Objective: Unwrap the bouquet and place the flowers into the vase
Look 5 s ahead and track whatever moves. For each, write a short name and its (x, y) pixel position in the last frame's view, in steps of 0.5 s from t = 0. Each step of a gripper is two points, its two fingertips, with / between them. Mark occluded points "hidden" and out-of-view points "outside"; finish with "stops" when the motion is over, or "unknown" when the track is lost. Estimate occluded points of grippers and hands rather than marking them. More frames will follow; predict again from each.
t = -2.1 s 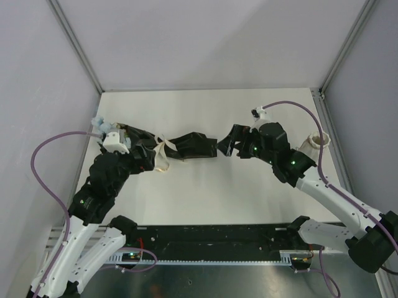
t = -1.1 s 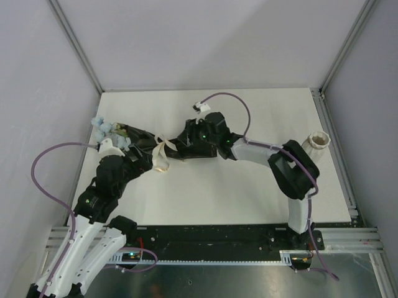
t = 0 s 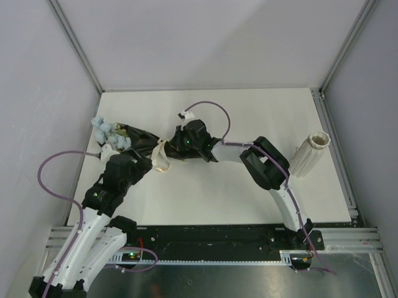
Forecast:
black wrapping paper: (167, 144) (168, 149) (170, 182) (170, 183) (172, 180) (173, 176) (171, 177) (169, 177) (168, 179) stops
cream ribbon: (162, 155) (166, 161) (158, 187) (160, 185) (170, 183) (172, 174) (180, 165) (190, 154) (190, 159) (184, 169) (182, 169)
blue flowers: (118, 135) (121, 137) (140, 139) (141, 138) (140, 138) (137, 138) (137, 136) (138, 136) (140, 135) stops
pink and cream roses: (127, 137) (129, 138) (145, 146) (146, 146) (145, 145) (142, 144) (143, 143) (143, 143) (144, 143) stops
robot's left gripper: (135, 173)/(149, 160) (138, 171)/(148, 156) (140, 170)/(149, 156) (144, 168)/(149, 160) (147, 164)/(147, 164) (146, 162)/(146, 162) (145, 162)/(145, 162) (144, 161)/(144, 161) (144, 160)/(144, 160) (145, 162)/(149, 158) (142, 161)/(151, 152)
robot's right gripper: (171, 142)/(171, 142) (177, 155)/(177, 155) (168, 174)/(168, 174) (175, 173)/(175, 173) (185, 165)/(185, 165) (205, 145)/(205, 145) (223, 131)/(223, 131) (248, 105)/(248, 105) (242, 93)/(242, 93) (199, 136)/(212, 132) (169, 171)/(177, 163)

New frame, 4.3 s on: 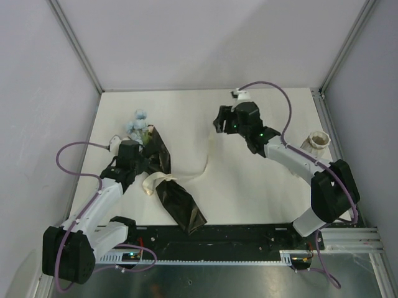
cream ribbon: (185, 169) (183, 169) (180, 169) (180, 168) (183, 166) (185, 165) (191, 157) (192, 162) (192, 163) (194, 161) (196, 159)
robot's left gripper: (146, 160)/(146, 160) (144, 161)/(151, 152) (141, 162)/(149, 154) (141, 161)/(145, 157) (141, 160)/(141, 160) (141, 159)/(141, 159) (143, 156)/(143, 156) (139, 156)/(149, 146) (145, 175)/(153, 167) (151, 186)/(156, 180) (153, 182)/(157, 178)
robot's right gripper: (214, 123)/(226, 121) (176, 162)/(185, 155) (158, 175)/(165, 168) (157, 176)/(160, 172) (164, 163)/(164, 163) (178, 144)/(178, 144) (205, 116)/(205, 116) (198, 135)/(209, 132) (177, 162)/(181, 160) (171, 180)/(173, 177) (171, 179)/(175, 174)

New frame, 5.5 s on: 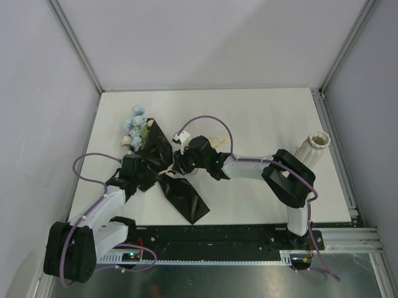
black wrapping paper: (169, 173) (170, 172) (170, 172) (170, 172) (171, 171) (174, 169) (177, 164) (185, 167) (187, 170) stops
cream ribbon: (196, 159) (196, 159) (196, 159) (197, 158) (198, 157) (199, 156) (202, 153) (206, 151) (205, 153) (207, 151) (208, 151)
blue flowers: (141, 132) (141, 132) (139, 132) (139, 132) (140, 131) (143, 130) (143, 128) (166, 126) (177, 125) stops
pink and cream roses: (143, 141) (143, 141) (143, 141) (142, 142) (144, 141) (146, 139) (148, 136) (169, 133) (179, 133) stops
robot's left gripper: (154, 182)/(160, 177) (154, 183)/(161, 177) (155, 183)/(162, 178) (155, 183)/(162, 177) (155, 183)/(162, 177) (156, 182)/(165, 175) (161, 178)/(170, 171) (168, 176)/(175, 170) (168, 177)/(176, 170) (171, 184)/(181, 178) (176, 181)/(181, 178)
robot's right gripper: (174, 167)/(178, 163) (169, 166)/(172, 161) (166, 172)/(169, 166) (166, 174)/(168, 167) (167, 170)/(167, 170) (171, 164)/(171, 164) (174, 159)/(174, 159) (184, 161)/(184, 161) (188, 166)/(192, 164) (188, 173)/(191, 170) (188, 175)/(190, 173)

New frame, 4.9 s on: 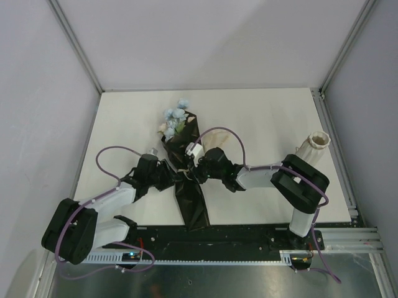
blue flowers: (177, 125) (177, 125) (177, 125) (177, 125) (180, 124) (182, 124) (181, 123) (182, 122) (191, 121) (189, 121) (185, 122)
pink and cream roses: (178, 133) (178, 133) (178, 133) (178, 133) (180, 132) (182, 130) (181, 130) (181, 129) (188, 129) (187, 129) (185, 130)
robot's left gripper: (174, 183)/(181, 178) (180, 179)/(180, 179) (180, 179)/(180, 179) (179, 178)/(179, 178) (180, 177)/(180, 177) (180, 176)/(180, 176) (179, 176)/(179, 176) (180, 175)/(180, 175) (182, 173)/(182, 173) (180, 177)/(180, 177) (179, 178)/(179, 178)
robot's right gripper: (187, 175)/(189, 173) (193, 166)/(196, 164) (179, 167)/(181, 164) (178, 172)/(181, 168) (180, 171)/(183, 166) (183, 166)/(184, 164) (183, 165)/(183, 165) (182, 161)/(182, 161) (185, 157)/(185, 157) (184, 158)/(184, 158) (192, 114)/(192, 114)

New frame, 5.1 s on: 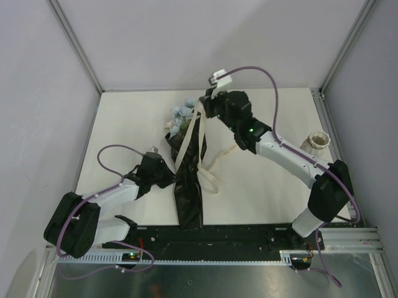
black wrapping paper: (187, 169) (186, 168) (185, 167) (184, 167) (185, 167) (186, 170) (182, 172) (173, 172) (157, 160) (147, 139) (151, 140)
cream ribbon: (201, 152) (235, 106) (288, 93) (286, 111) stops
blue flowers: (184, 123) (183, 124) (183, 124) (183, 124) (183, 124) (182, 124) (181, 123) (180, 122) (165, 110) (146, 99) (136, 112)
pink and cream roses: (184, 130) (183, 130) (183, 130) (183, 130) (183, 130) (183, 129) (183, 129) (182, 129) (172, 119) hidden (173, 112)
robot's left gripper: (178, 178)/(178, 178) (175, 178)/(175, 178) (172, 175)/(172, 175) (172, 175)/(172, 175) (172, 175)/(173, 174) (162, 166)/(175, 159) (144, 164)/(160, 156) (127, 155)/(145, 147) (132, 166)/(148, 157) (138, 174)/(151, 161) (129, 167)/(141, 152)
robot's right gripper: (202, 97)/(202, 97) (284, 33)/(284, 33) (328, 8)/(328, 8) (298, 51)/(300, 51) (283, 70)/(293, 72) (213, 134)/(227, 134) (193, 157)/(206, 158) (198, 163)/(200, 163) (188, 145)/(188, 145) (176, 123)/(176, 123) (184, 127)/(193, 128)

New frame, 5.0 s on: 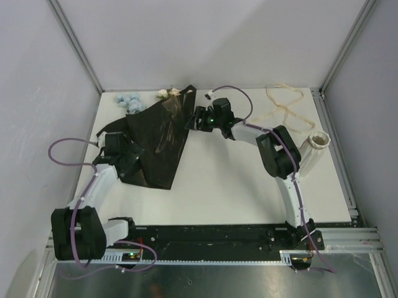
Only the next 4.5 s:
black wrapping paper: (151, 140) (153, 140) (153, 140) (153, 140) (153, 140) (153, 140) (153, 140) (156, 140) (159, 140) (166, 140)
robot's left gripper: (128, 167)/(140, 152) (135, 151)/(145, 140) (158, 144)/(163, 139) (175, 143)/(184, 138) (123, 146)/(134, 134) (135, 146)/(144, 137) (161, 136)/(161, 136) (194, 142)/(198, 140) (196, 152)/(203, 149) (205, 162)/(214, 160)
robot's right gripper: (185, 127)/(194, 128) (190, 118)/(199, 117) (200, 116)/(209, 115) (208, 115)/(218, 114) (205, 118)/(215, 116) (205, 121)/(214, 120) (212, 118)/(222, 117) (219, 116)/(229, 115) (214, 117)/(223, 117) (212, 121)/(222, 121)

